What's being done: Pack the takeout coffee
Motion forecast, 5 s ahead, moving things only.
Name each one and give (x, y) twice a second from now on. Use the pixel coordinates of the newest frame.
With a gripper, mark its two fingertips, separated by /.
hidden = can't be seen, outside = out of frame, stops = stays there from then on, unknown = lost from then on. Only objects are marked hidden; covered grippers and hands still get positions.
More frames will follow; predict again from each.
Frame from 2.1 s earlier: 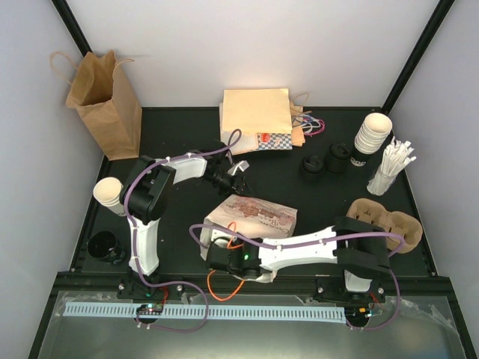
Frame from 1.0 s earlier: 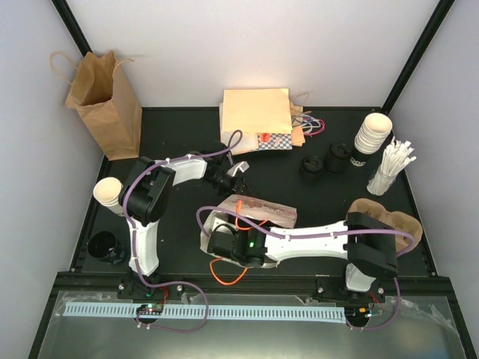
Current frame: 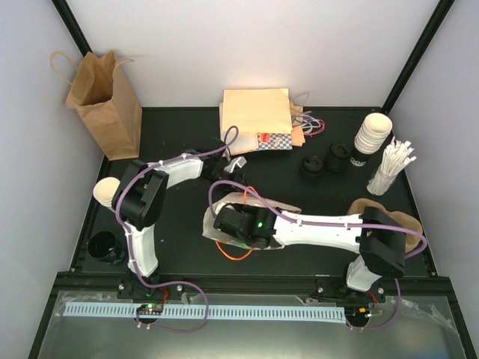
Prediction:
printed paper bag with orange handles: (250, 221) (260, 203) (262, 194) stops
robot's left gripper: (244, 195)/(252, 193) (228, 177)/(239, 174) (212, 177)/(224, 175) (210, 188)/(222, 186) (212, 194)/(224, 192) (211, 197)/(224, 195) (212, 198)/(225, 196) (212, 197)/(224, 195) (214, 170)/(227, 171) (223, 151)/(235, 155) (237, 156)/(237, 156)
robot's right gripper: (241, 222)/(249, 204) (246, 208)/(257, 192) (247, 200)/(259, 185) (249, 193)/(262, 180) stops

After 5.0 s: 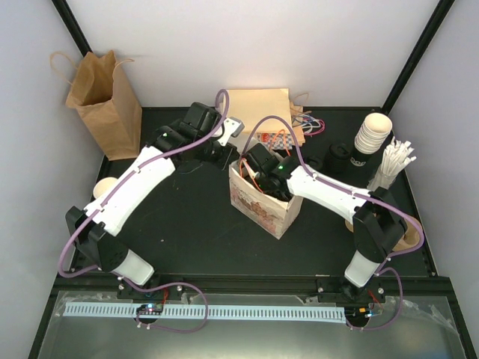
robot's left gripper: (237, 156)/(237, 156) (234, 156)/(234, 156) (235, 156)/(235, 156) (236, 157)/(236, 157) (235, 157)/(235, 157) (233, 155)/(233, 155) (220, 154)/(220, 154) (212, 151)/(229, 157) (151, 170)/(174, 170) (153, 194)/(179, 195) (161, 196)/(188, 200)
robot's right gripper: (246, 191)/(261, 180) (243, 197)/(264, 181) (248, 198)/(270, 181) (250, 189)/(272, 172) (252, 182)/(276, 164) (256, 168)/(283, 149) (272, 164)/(301, 145) (283, 164)/(313, 146) (302, 170)/(333, 154) (307, 168)/(342, 160) (360, 143)/(387, 153)

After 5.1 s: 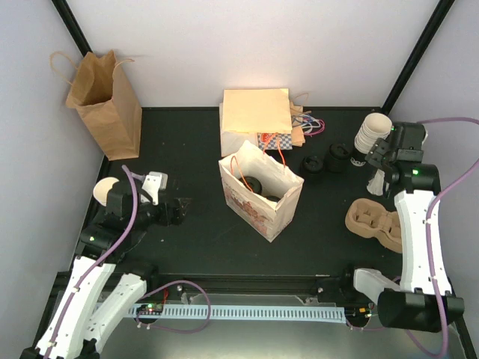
white wrapped straw: (388, 165) (388, 165) (388, 165) (388, 165) (388, 164) (388, 156) (383, 144) (339, 131) (298, 125) (285, 149) (280, 163)
robot's left gripper: (165, 197)/(191, 201) (172, 199)/(196, 205) (172, 198)/(195, 204) (172, 198)/(195, 204) (172, 198)/(196, 204) (173, 198)/(196, 205) stops
robot's right gripper: (378, 149)/(400, 160) (395, 147)/(408, 156) (390, 153)/(399, 159) (392, 152)/(396, 154) (395, 152)/(395, 152) (406, 137)/(406, 137) (405, 125)/(405, 125) (361, 123)/(361, 123) (323, 115)/(323, 115) (312, 135)/(312, 135) (303, 152)/(303, 152)

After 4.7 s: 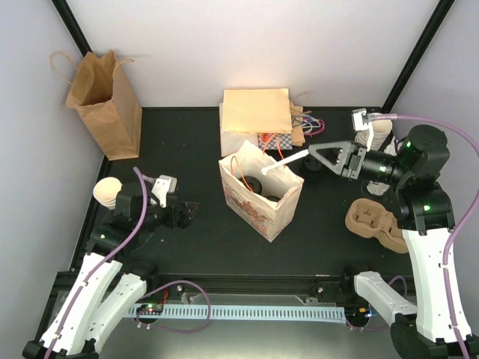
white wrapped straw: (286, 162) (275, 164) (278, 182) stops
white wrapped straw: (391, 168) hidden hidden hidden (391, 168) (391, 168) (391, 168) (390, 167) (390, 163) (389, 157) (371, 147)
robot's right gripper: (309, 148)/(309, 148) (292, 148)/(292, 148) (287, 136)/(295, 137) (343, 131)/(360, 136) (401, 154)/(409, 159) (394, 161)/(401, 164) (399, 159)/(408, 163) (403, 162)/(403, 162) (404, 155)/(404, 155) (411, 142)/(411, 142) (395, 145)/(395, 145)

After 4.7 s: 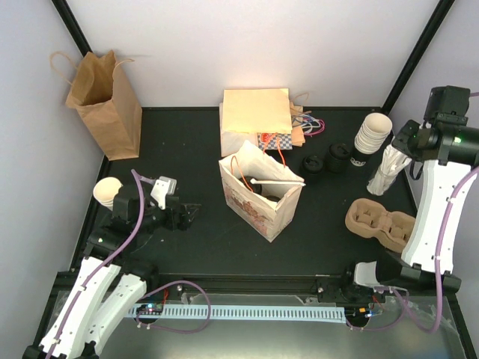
white wrapped straw: (389, 156) (362, 142) (335, 129) (300, 125) (259, 135) (261, 164) (265, 178) (271, 189) stops
robot's left gripper: (178, 200)/(200, 207) (179, 200)/(201, 207) (179, 201)/(201, 207) (179, 201)/(202, 207) (179, 201)/(202, 207) (179, 201)/(202, 206) (178, 201)/(201, 206) (179, 201)/(201, 206) (178, 201)/(201, 206) (178, 200)/(201, 206) (177, 193)/(200, 196)
robot's right gripper: (410, 145)/(410, 145) (377, 149)/(377, 149) (358, 121)/(358, 121) (297, 113)/(297, 113) (274, 125)/(274, 125) (274, 155)/(274, 155) (269, 147)/(269, 147) (293, 157)/(308, 156) (304, 161)/(332, 157) (321, 179)/(351, 173) (318, 187)/(348, 183)

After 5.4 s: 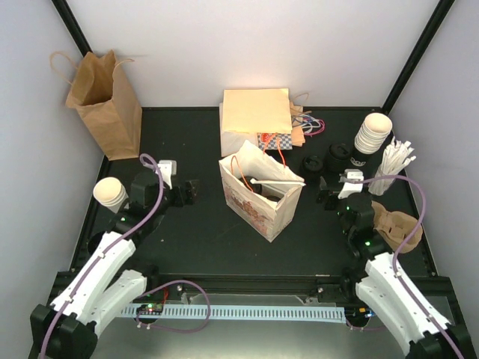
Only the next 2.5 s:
robot's left gripper: (173, 181)/(198, 182) (153, 172)/(182, 173) (149, 166)/(177, 167) stops
robot's right gripper: (320, 178)/(350, 178) (329, 168)/(358, 168) (327, 167)/(355, 166) (326, 163)/(354, 162) stops

